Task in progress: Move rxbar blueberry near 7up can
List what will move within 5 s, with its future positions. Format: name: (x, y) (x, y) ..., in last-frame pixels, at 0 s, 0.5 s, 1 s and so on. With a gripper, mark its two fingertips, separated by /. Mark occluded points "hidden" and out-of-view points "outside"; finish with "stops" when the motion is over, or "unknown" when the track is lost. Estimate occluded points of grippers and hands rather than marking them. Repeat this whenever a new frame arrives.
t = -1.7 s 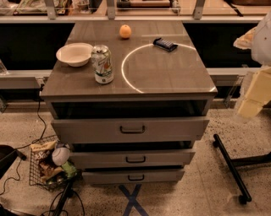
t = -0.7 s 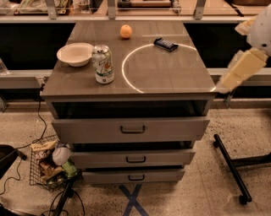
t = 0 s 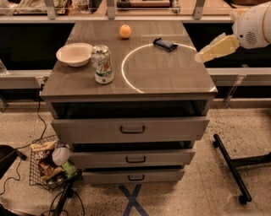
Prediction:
robot gripper: (197, 58)/(231, 14) (192, 55)/(228, 14) (185, 50)/(223, 13) (178, 44)/(217, 14) (173, 40)/(211, 15) (171, 40)/(206, 20) (169, 42)/(201, 24) (167, 43)/(198, 26) (166, 44)/(195, 27) (164, 45)/(192, 28) (161, 46)/(189, 29)

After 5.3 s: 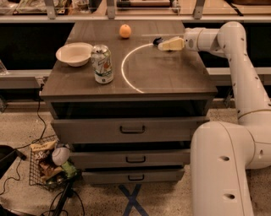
dark blue rxbar blueberry: (165, 45) (165, 45) (165, 45) (165, 45) (165, 44) (165, 44) (166, 43) (166, 43) (168, 41) (171, 37) (173, 31)
robot gripper: (160, 47)/(187, 30) (157, 50)/(184, 32) (156, 51)/(182, 35) (156, 51)/(181, 36) (156, 51)/(180, 38) (160, 49)/(174, 39) (164, 46)/(169, 41) (164, 46)/(169, 41) (166, 44)/(170, 39) (169, 39)/(173, 34) (172, 33)/(176, 28)

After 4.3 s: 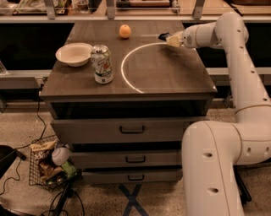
dark blue rxbar blueberry: (170, 39) (172, 33) (175, 26) (177, 19) (177, 13) (176, 7) (176, 5) (176, 4) (177, 1) stops
robot gripper: (168, 41)/(172, 36) (171, 35)/(175, 30) (173, 29)/(178, 24) (175, 22)/(180, 17) (175, 16)/(180, 10) (175, 11)/(179, 5) (174, 9)/(179, 3) (174, 7)/(179, 2) (175, 4)/(180, 0) stops

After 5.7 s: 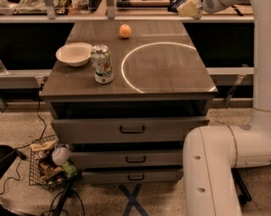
dark blue rxbar blueberry: (180, 6) (180, 9) (179, 12) (176, 19) (173, 27) (172, 37) (169, 56) (159, 66) (149, 73) (143, 78) (142, 78)
robot gripper: (178, 11)/(183, 4) (178, 14)/(183, 7) (178, 18)/(182, 11) (175, 24)/(179, 16) (172, 31)/(177, 23) (171, 41)/(176, 33) (169, 60)/(174, 52) (158, 70)/(163, 61) (150, 77)/(154, 68) (144, 82)/(148, 73) (142, 82)/(147, 73)

